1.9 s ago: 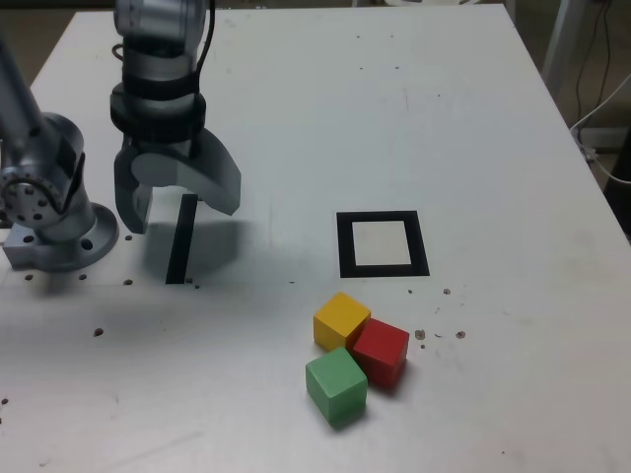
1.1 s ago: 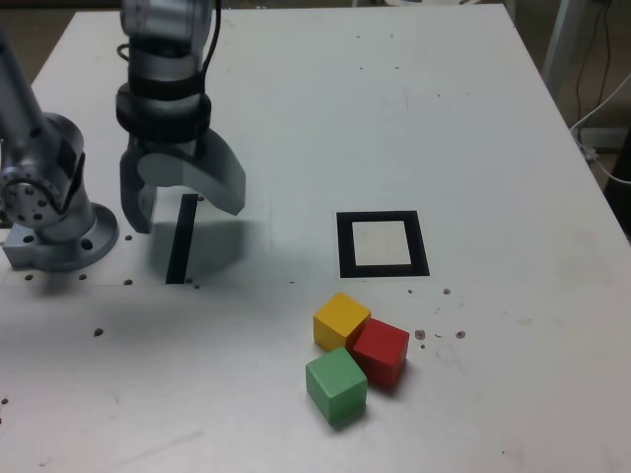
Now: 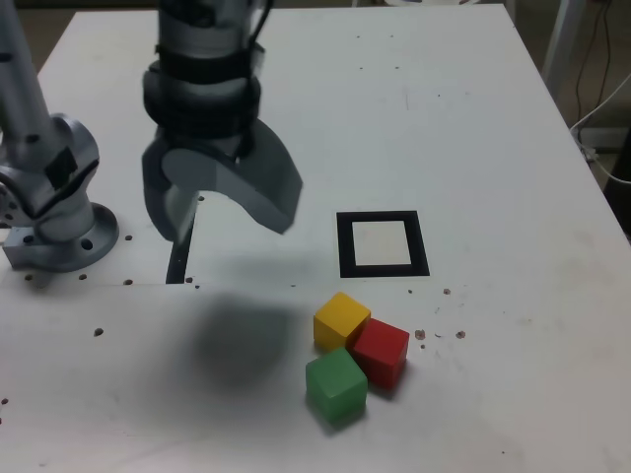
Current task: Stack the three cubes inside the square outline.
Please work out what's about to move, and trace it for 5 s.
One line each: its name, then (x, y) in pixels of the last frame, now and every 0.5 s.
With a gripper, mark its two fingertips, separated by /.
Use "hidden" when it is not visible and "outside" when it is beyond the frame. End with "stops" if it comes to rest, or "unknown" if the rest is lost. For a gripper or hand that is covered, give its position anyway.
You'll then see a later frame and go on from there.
red cube: (380, 353) (380, 353) (380, 353) (380, 353) (384, 355) (390, 360) (396, 364) (401, 368) (405, 371) (405, 371) (410, 377)
gripper: (287, 250)/(187, 226) (339, 320)/(233, 279) (402, 378)/(295, 327) (434, 380)/(332, 330) (454, 392)/(353, 342) (471, 402)/(367, 351) (494, 417)/(386, 363) (487, 390)/(380, 337) (477, 378)/(373, 325) (482, 388)/(383, 335) (466, 401)/(395, 362)

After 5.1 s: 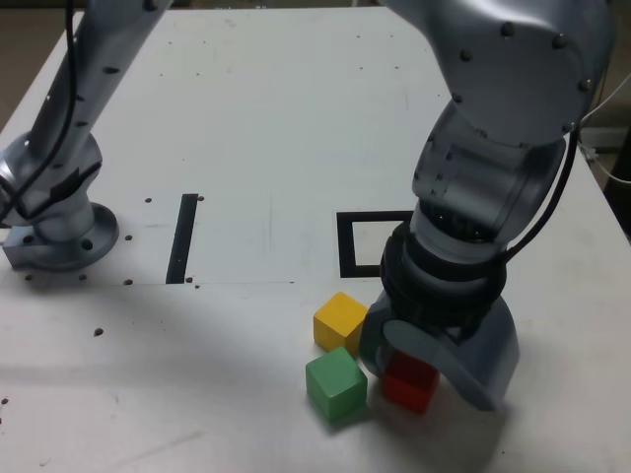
red cube: (411, 378) (411, 378) (406, 377) (411, 305) (398, 232) (384, 221) (382, 226) (382, 235) (382, 235) (382, 235) hidden
gripper: (451, 394)/(398, 365) (418, 374)/(399, 363) (417, 373)/(398, 362) (423, 305)/(404, 295) (404, 232)/(385, 227) (383, 218)/(366, 216) (403, 230)/(367, 225) (437, 240)/(356, 228) (438, 200)/(351, 190) (412, 251)/(322, 220) (395, 311)/(309, 269)

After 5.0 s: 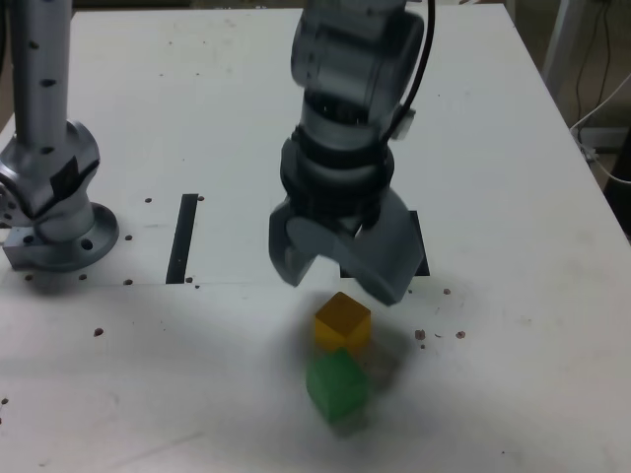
yellow cube: (342, 324) (342, 324) (342, 324) (332, 322) (327, 254) (357, 190) (380, 189) (382, 199) (383, 206) stops
gripper: (395, 311)/(309, 269) (385, 347)/(315, 308) (341, 331)/(322, 320) (341, 331)/(322, 320) (324, 265)/(304, 256) (367, 190)/(346, 186) (381, 197)/(361, 194) (383, 208)/(364, 205) (443, 223)/(358, 206) (440, 198)/(354, 183) (442, 200)/(345, 174)

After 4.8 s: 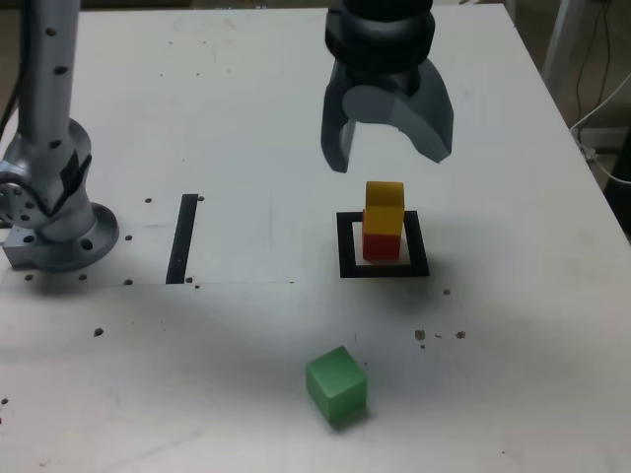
green cube: (336, 385) (336, 385) (336, 385) (336, 385) hidden hidden hidden (359, 192) (370, 176) (381, 167) (385, 171)
gripper: (444, 174)/(350, 157) (416, 277)/(321, 226) (367, 362)/(290, 286) (373, 420)/(305, 341) (339, 413)/(308, 376) (321, 401)/(305, 382) (315, 346)/(297, 329) (362, 218)/(339, 211) (367, 175)/(346, 171) (380, 194)/(359, 189) (385, 195)/(364, 191)

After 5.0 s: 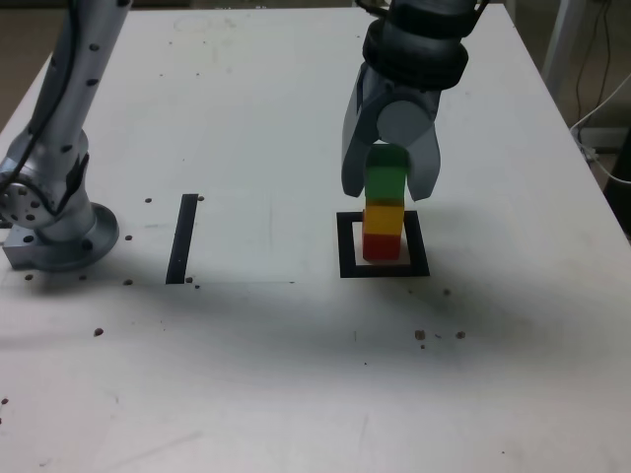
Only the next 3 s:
gripper: (385, 195)/(364, 191) (442, 210)/(363, 192) (444, 211)/(356, 190) (410, 140)/(316, 126) (291, 157)/(200, 141) (237, 222)/(150, 204) (236, 233)/(150, 217)

